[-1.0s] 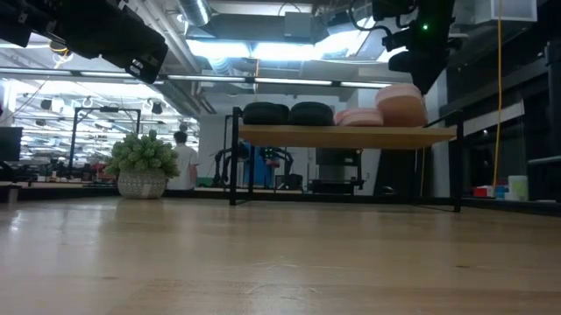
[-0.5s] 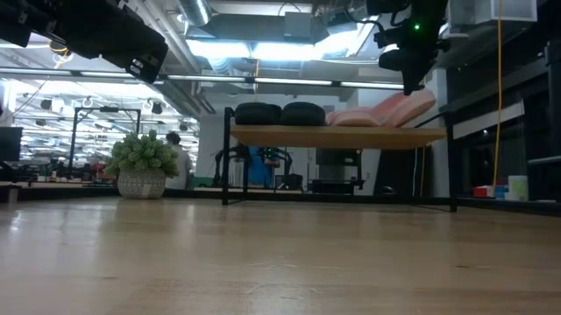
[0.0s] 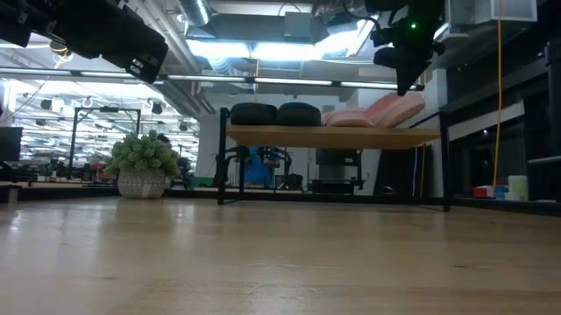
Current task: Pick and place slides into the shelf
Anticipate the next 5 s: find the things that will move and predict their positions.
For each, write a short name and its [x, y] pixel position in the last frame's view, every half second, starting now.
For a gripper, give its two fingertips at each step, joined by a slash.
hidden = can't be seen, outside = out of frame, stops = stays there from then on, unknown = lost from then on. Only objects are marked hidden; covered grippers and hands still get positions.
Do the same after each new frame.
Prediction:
wooden shelf with black frame: [333, 156] [328, 156] [327, 156] [327, 156] [325, 156] [319, 157] [313, 157] stops
pink slide: [395, 109] [392, 112] [392, 112] [392, 112] [390, 113] [386, 115] [381, 115] stops
pink slide: [347, 117] [343, 117] [342, 117] [342, 117] [340, 118] [336, 119] [331, 119] stops
black slide: [253, 114] [248, 114] [247, 114] [247, 114] [246, 114] [243, 115] [238, 115] stops
black slide: [299, 115] [294, 115] [293, 115] [293, 115] [291, 115] [287, 116] [282, 116] stops
robot's left gripper: [158, 40]/[157, 40] [158, 40]/[157, 40] [158, 40]/[157, 40] [158, 40]/[157, 40] [158, 40]/[157, 40] [158, 40]/[157, 40] [158, 40]/[157, 40] [173, 47]/[172, 47] [180, 44]/[180, 44] [170, 22]/[170, 22] [153, 51]/[153, 51]
robot's right gripper: [403, 88]/[403, 88] [400, 90]/[403, 89] [386, 58]/[387, 58] [417, 68]/[418, 68] [414, 94]/[414, 94] [395, 100]/[395, 100] [397, 94]/[398, 94] [378, 45]/[378, 45] [357, 59]/[357, 59] [378, 53]/[378, 53] [402, 46]/[402, 47]

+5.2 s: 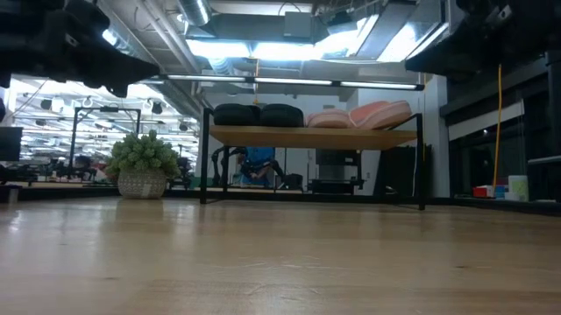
robot's left gripper: [156, 68]/[156, 68] [162, 88]/[162, 88] [162, 107]/[162, 107] [161, 114]/[161, 114] stops
robot's right gripper: [406, 53]/[406, 53] [410, 41]/[410, 41] [431, 42]/[431, 42] [446, 69]/[446, 69] [450, 67]/[450, 67] [461, 65]/[461, 66] [461, 72]/[461, 72] [461, 57]/[458, 59] [450, 64]/[448, 65] [481, 48]/[478, 50] [480, 49]/[477, 51]

